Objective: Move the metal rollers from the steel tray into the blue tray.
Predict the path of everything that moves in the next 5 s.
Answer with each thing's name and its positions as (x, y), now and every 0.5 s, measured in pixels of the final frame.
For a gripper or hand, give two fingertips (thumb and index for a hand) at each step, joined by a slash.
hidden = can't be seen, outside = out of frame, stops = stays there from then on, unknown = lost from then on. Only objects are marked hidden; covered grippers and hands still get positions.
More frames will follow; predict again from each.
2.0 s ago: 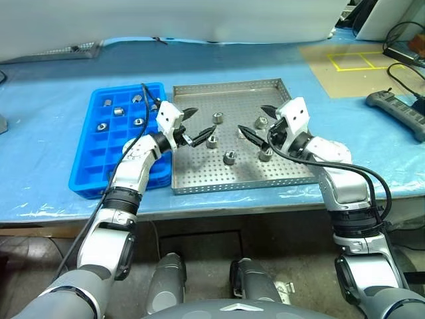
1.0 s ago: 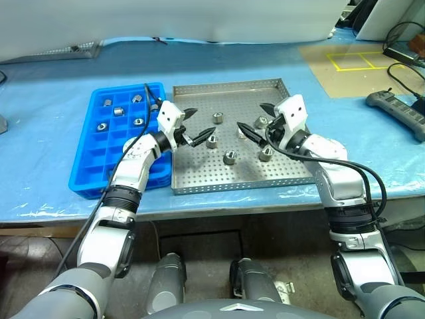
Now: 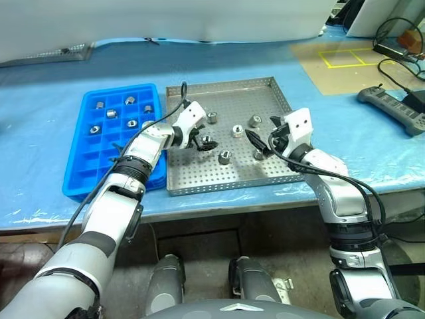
metal roller: (207, 141) (207, 141) (193, 101) (103, 100) (106, 123) (130, 119) (131, 114) (111, 115) hidden (106, 150) (85, 154)
metal roller: (225, 157) (225, 157) (230, 157) hidden hidden hidden (251, 159) (249, 158) (249, 157) (235, 155) (218, 153)
metal roller: (212, 118) (212, 118) (219, 115) (249, 118) (259, 119) (249, 118) (246, 117) (243, 116) hidden (224, 115) (206, 114)
metal roller: (238, 131) (238, 131) hidden hidden (283, 138) (274, 135) (270, 134) (268, 133) hidden (250, 130) (230, 128)
metal roller: (255, 121) (255, 121) hidden (294, 129) (304, 133) (293, 128) (290, 127) (286, 126) (286, 126) hidden (247, 118)
metal roller: (260, 154) (260, 154) (266, 155) (295, 163) (304, 166) (296, 162) (293, 160) (290, 158) hidden (271, 153) (253, 148)
left gripper: (204, 126)/(218, 144) (203, 136)/(210, 145) (188, 103)/(201, 105) (96, 106)/(115, 101) (99, 127)/(117, 124) (124, 122)/(139, 121) (124, 117)/(140, 115) (106, 119)/(121, 115) (112, 109)/(138, 107) (206, 108)/(226, 123) (223, 134)/(239, 153)
right gripper: (270, 118)/(245, 130) (267, 116)/(242, 129) (226, 94)/(204, 109) (191, 94)/(172, 113) (188, 97)/(171, 116) (199, 98)/(180, 118) (203, 101)/(185, 121) (204, 103)/(186, 123) (217, 96)/(195, 113) (280, 91)/(252, 103) (307, 91)/(275, 104)

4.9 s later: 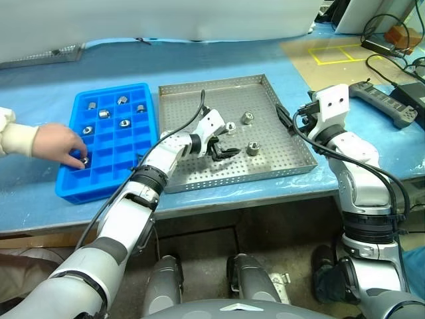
metal roller: (84, 160) (91, 130) hidden (200, 117) hidden hidden hidden (217, 115) hidden (194, 116) (193, 116)
metal roller: (218, 152) (220, 154) (214, 130) (183, 114) (129, 121) hidden hidden (123, 144) (101, 154) (98, 155) (98, 155)
metal roller: (206, 114) (207, 116) (210, 116) (220, 115) hidden hidden hidden hidden (214, 114) stops
metal roller: (230, 128) (232, 128) (234, 128) (246, 130) hidden hidden hidden hidden (239, 127) stops
metal roller: (247, 118) (249, 118) (252, 119) hidden (286, 125) (290, 126) (293, 127) hidden hidden (260, 118) (260, 118)
metal roller: (253, 148) (254, 149) (258, 150) (268, 152) hidden hidden hidden (284, 157) (266, 150) stops
left gripper: (225, 130)/(241, 150) (216, 150)/(232, 165) (209, 128)/(222, 134) (177, 116)/(192, 115) (122, 124)/(137, 122) (116, 126)/(130, 125) (118, 121)/(137, 123) (149, 96)/(173, 101) (180, 105)/(204, 109) (184, 109)/(203, 112) (182, 106)/(201, 108)
right gripper: (309, 92)/(276, 104) (301, 88)/(270, 101) (286, 89)/(258, 102) (246, 87)/(222, 102) (216, 92)/(196, 108) (214, 93)/(194, 110) (218, 93)/(197, 109) (241, 87)/(218, 103) (269, 94)/(243, 107) (277, 96)/(249, 109) (278, 96)/(250, 108)
human hand: (84, 167)/(85, 156) (88, 136)/(93, 122) (177, 118)/(183, 115) (15, 152)/(39, 150) outside outside outside outside outside outside outside

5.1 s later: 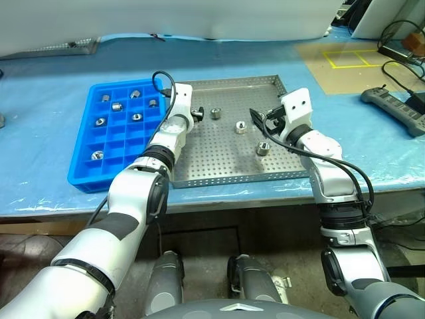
metal roller: (193, 116) (199, 124) (203, 133) (191, 136) (188, 136) hidden hidden (191, 135) (186, 102) (135, 107) (120, 138)
metal roller: (98, 156) (102, 165) (70, 195) (83, 189) (80, 189) (80, 189) (80, 189) (82, 188) (80, 187) (91, 178) (93, 178)
metal roller: (216, 114) (220, 121) hidden (212, 133) (209, 132) (210, 134) (215, 133) (214, 132) (212, 130) (223, 131) (224, 131)
metal roller: (241, 127) (246, 135) (230, 147) (240, 148) (237, 147) (237, 147) (238, 147) (240, 148) (240, 146) (250, 149) (250, 149)
metal roller: (260, 118) (268, 124) (248, 135) (258, 137) (254, 136) (254, 136) (255, 137) (256, 137) hidden hidden hidden
metal roller: (263, 149) (270, 158) (256, 170) (265, 172) (262, 171) (262, 171) (263, 171) (264, 171) (265, 171) (273, 176) (274, 176)
left gripper: (182, 105)/(201, 107) (185, 105)/(205, 107) (197, 105)/(217, 108) (189, 105)/(210, 106) (182, 110)/(203, 110) (181, 124)/(200, 125) (181, 126)/(202, 128) (185, 130)/(199, 129) (179, 97)/(195, 94) (124, 106)/(138, 104) (113, 134)/(128, 132)
right gripper: (278, 96)/(250, 108) (278, 96)/(250, 108) (279, 96)/(250, 109) (275, 97)/(247, 109) (274, 99)/(246, 111) (272, 102)/(244, 114) (272, 102)/(244, 115) (266, 100)/(239, 114) (253, 103)/(228, 117) (235, 103)/(212, 118) (232, 102)/(211, 118)

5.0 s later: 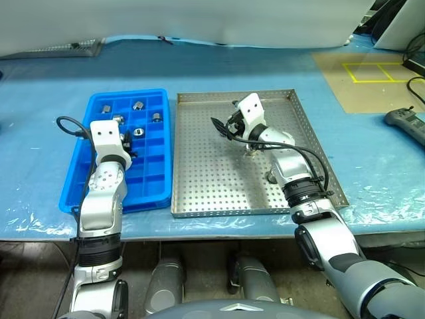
metal roller: (120, 138) hidden hidden (90, 166) (81, 171) (81, 171) (98, 161) (120, 149) (127, 145) (127, 145) (122, 147)
metal roller: (93, 178) (93, 178) (81, 185) (70, 192) (61, 199) (61, 199) hidden hidden hidden hidden (101, 166)
metal roller: (224, 131) (224, 131) (213, 131) (202, 130) hidden (197, 124) (162, 125) (123, 137) (117, 157) (123, 173) hidden
metal roller: (250, 149) (250, 149) (239, 147) (228, 144) (222, 144) (222, 144) hidden hidden hidden hidden (253, 149)
metal roller: hidden hidden hidden (247, 133) (240, 132) (239, 132) (256, 135) (276, 139) (282, 141) (284, 142) hidden
metal roller: (274, 176) (274, 176) (264, 172) (254, 167) (248, 166) (248, 166) hidden hidden hidden hidden (277, 175)
left gripper: (113, 134)/(128, 132) (104, 135)/(131, 137) (152, 126)/(177, 129) (201, 118)/(222, 121) (195, 128)/(214, 130) (191, 121)/(205, 121) (157, 123)/(173, 121) (116, 135)/(134, 132) (110, 155)/(129, 152) (127, 150)/(153, 152) (173, 123)/(195, 137)
right gripper: (232, 102)/(211, 118) (234, 104)/(212, 119) (263, 113)/(237, 124) (292, 122)/(263, 130) (297, 126)/(270, 134) (295, 124)/(267, 132) (260, 115)/(235, 125) (222, 108)/(201, 122) (211, 108)/(191, 123) (220, 111)/(201, 126) (243, 121)/(224, 135)

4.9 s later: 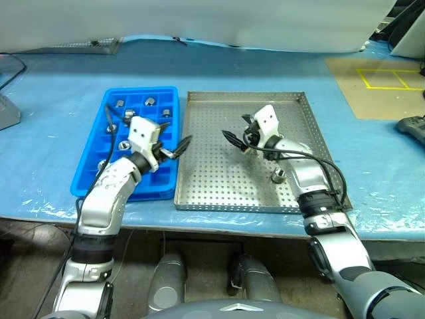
metal roller: (124, 146) (112, 151) hidden (155, 134) (158, 132) (125, 144) (117, 147) (114, 147) (137, 138) (137, 138) (141, 138)
metal roller: (104, 165) (92, 172) hidden (134, 148) (137, 147) (105, 162) (97, 166) (94, 167) (116, 154) (116, 155) hidden
metal roller: hidden hidden (115, 184) (147, 167) (150, 165) hidden (112, 182) hidden (131, 172) (131, 171) (135, 171)
metal roller: (256, 149) (242, 150) (184, 108) (155, 140) (157, 147) hidden (117, 162) hidden (135, 152) (136, 152) (158, 151)
metal roller: hidden hidden (274, 137) (308, 152) (313, 153) (279, 139) (273, 136) (224, 101) (181, 132) (180, 132) (177, 136)
metal roller: (279, 175) (268, 175) hidden hidden hidden (270, 181) (261, 177) (260, 176) hidden hidden hidden
left gripper: (170, 123)/(192, 136) (185, 122)/(206, 138) (108, 116)/(139, 120) (62, 142)/(100, 138) (93, 126)/(127, 125) (165, 115)/(194, 120) (178, 113)/(202, 123) (145, 106)/(172, 112) (96, 112)/(127, 109) (92, 128)/(124, 128) (116, 135)/(143, 137)
right gripper: (242, 116)/(222, 130) (247, 144)/(234, 154) (188, 104)/(173, 114) (159, 134)/(149, 147) (179, 118)/(170, 135) (270, 102)/(252, 113) (275, 120)/(263, 132) (220, 94)/(206, 101) (177, 123)/(167, 135) (177, 121)/(166, 134) (194, 120)/(182, 131)

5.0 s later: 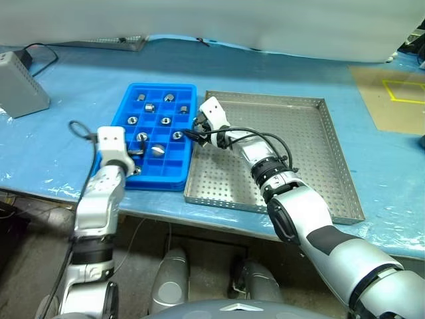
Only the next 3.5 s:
metal roller: (141, 138) (133, 139) (124, 140) hidden (141, 134) (161, 130) (138, 137) (120, 142)
metal roller: hidden hidden hidden (94, 167) (121, 152) (141, 143) (118, 153) (100, 161)
metal roller: (135, 171) hidden hidden hidden (135, 170) (152, 161) (131, 170) (114, 178)
metal roller: (158, 151) hidden hidden hidden (156, 147) (173, 142) (149, 150) (129, 157)
metal roller: hidden hidden hidden (244, 165) (159, 163) (171, 161) hidden hidden
left gripper: (116, 135)/(143, 137) (151, 125)/(173, 134) (185, 116)/(204, 131) (195, 102)/(212, 120) (81, 116)/(115, 118) (100, 103)/(131, 105) (152, 113)/(176, 123) (193, 122)/(212, 137)
right gripper: (194, 120)/(182, 131) (213, 138)/(202, 149) (231, 156)/(223, 168) (233, 157)/(225, 167) (141, 158)/(136, 171) (167, 148)/(163, 165) (220, 138)/(210, 149) (263, 130)/(248, 136)

